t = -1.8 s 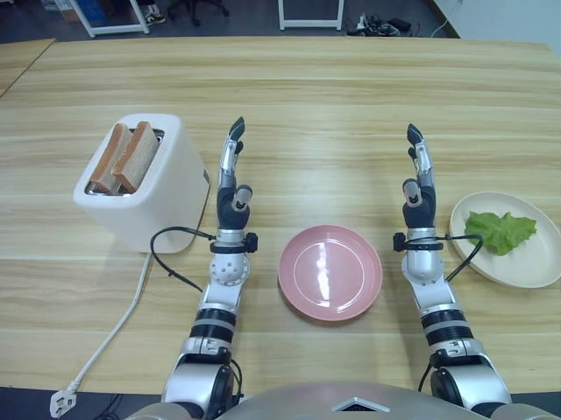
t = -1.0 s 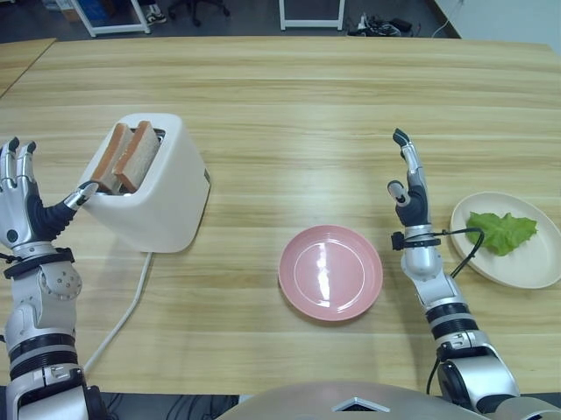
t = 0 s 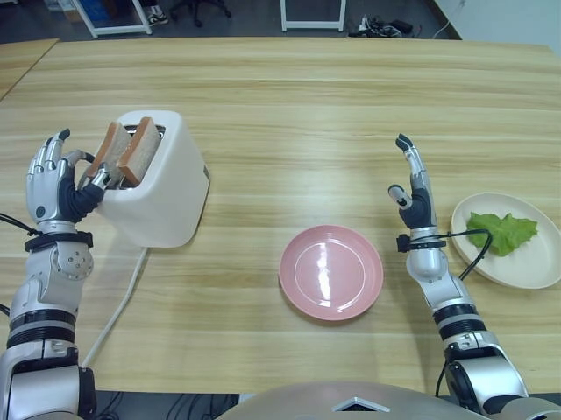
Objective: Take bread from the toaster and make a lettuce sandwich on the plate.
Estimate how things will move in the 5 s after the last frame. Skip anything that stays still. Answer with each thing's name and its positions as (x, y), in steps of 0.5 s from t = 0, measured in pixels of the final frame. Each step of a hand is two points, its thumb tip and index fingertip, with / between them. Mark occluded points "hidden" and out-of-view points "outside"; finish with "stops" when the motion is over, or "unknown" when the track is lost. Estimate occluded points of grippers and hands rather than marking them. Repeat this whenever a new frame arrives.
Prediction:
slice of white bread: (114, 161) (121, 157) (90, 118) (241, 198) (333, 253) (334, 268) stops
green lettuce leaf: (500, 232) (503, 234) (502, 234) (501, 233) (500, 232) (500, 232) (499, 242) (499, 245) (499, 244) (511, 250) (495, 220)
left robot hand: (106, 166)/(93, 158) (121, 164)/(105, 154) (63, 101)/(46, 97) (219, 174)/(212, 168) (314, 232)/(311, 220) (313, 259)/(309, 223) (299, 254)/(300, 195) (295, 251)/(294, 190) stops
right robot hand: (392, 188)/(398, 143) (394, 188)/(400, 143) (399, 191)/(408, 149) (474, 175)/(499, 122) (507, 181)/(542, 130) (474, 220)/(510, 188) (494, 245)/(506, 228) (500, 227)/(506, 216) (488, 242)/(511, 218) (496, 253)/(515, 232) (488, 227)/(500, 207)

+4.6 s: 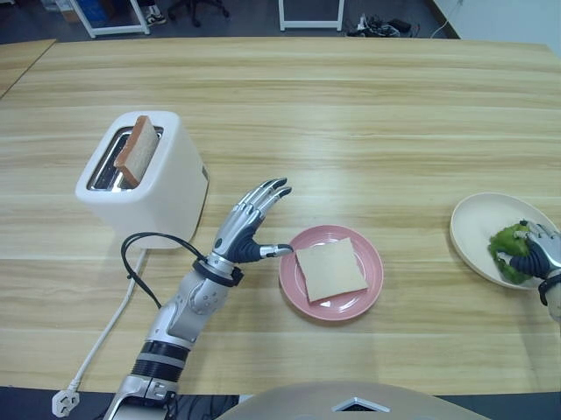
slice of white bread: (139, 155) (139, 155) (139, 155) (139, 155) (139, 155) (139, 155) (139, 154) (156, 136) (252, 115) (347, 249) (325, 262)
green lettuce leaf: (514, 252) (491, 212) (334, 233) (334, 242) (335, 252) (335, 259) (335, 259) (335, 259) (335, 260) (335, 264) (335, 271)
left robot hand: (293, 249)/(291, 189) (294, 249)/(292, 190) (283, 230)/(276, 157) (228, 199)/(187, 119) (173, 168)/(98, 80) (124, 144)/(27, 71) (153, 175)/(105, 144) (144, 146)/(123, 134) (211, 122)/(190, 107) (324, 229)/(315, 217) (307, 234)/(294, 223)
right robot hand: (499, 255)/(515, 234) (485, 220)/(496, 200) (336, 245)/(330, 220) (341, 255)/(331, 217) (346, 266)/(332, 213) (364, 254)/(353, 182) (401, 230)/(404, 149) (401, 234)/(404, 159) (401, 254)/(390, 180) (395, 287)/(365, 215) (373, 306)/(343, 241)

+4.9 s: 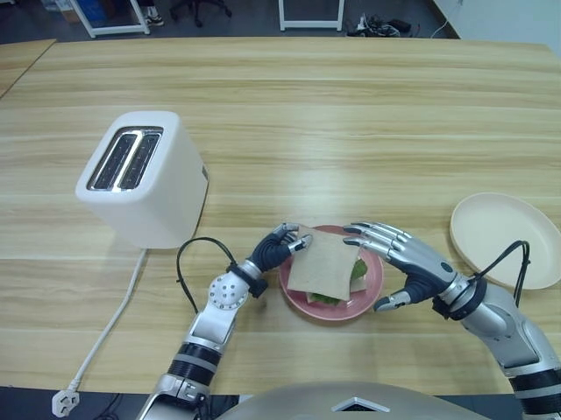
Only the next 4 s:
slice of white bread: (332, 270) (334, 262) (336, 253) (337, 244) (339, 242) (334, 217) (330, 194) (327, 185) (324, 175)
slice of white bread: (324, 263) (327, 255) (330, 246) (333, 238) (340, 239) (335, 213) (329, 190) (327, 180) (325, 170)
green lettuce leaf: (335, 273) (335, 262) (334, 250) (334, 239) (338, 238) (333, 214) (327, 192) (325, 183) (323, 173)
pink plate: (331, 273) (333, 263) (335, 254) (337, 244) (342, 243) (335, 218) (329, 195) (326, 185) (323, 175)
left robot hand: (310, 237)/(298, 229) (292, 223)/(276, 199) (273, 208)/(254, 169) (254, 193)/(232, 139) (282, 285)/(284, 264) (307, 278)/(311, 272) (311, 244)/(312, 230) (295, 228)/(293, 201) (278, 211)/(274, 171)
right robot hand: (374, 307)/(344, 241) (367, 303)/(341, 244) (359, 300)/(338, 246) (352, 296)/(336, 249) (374, 310)/(366, 287) (360, 281)/(357, 273) (357, 243)/(359, 228) (380, 227)/(388, 200) (403, 211)/(418, 172)

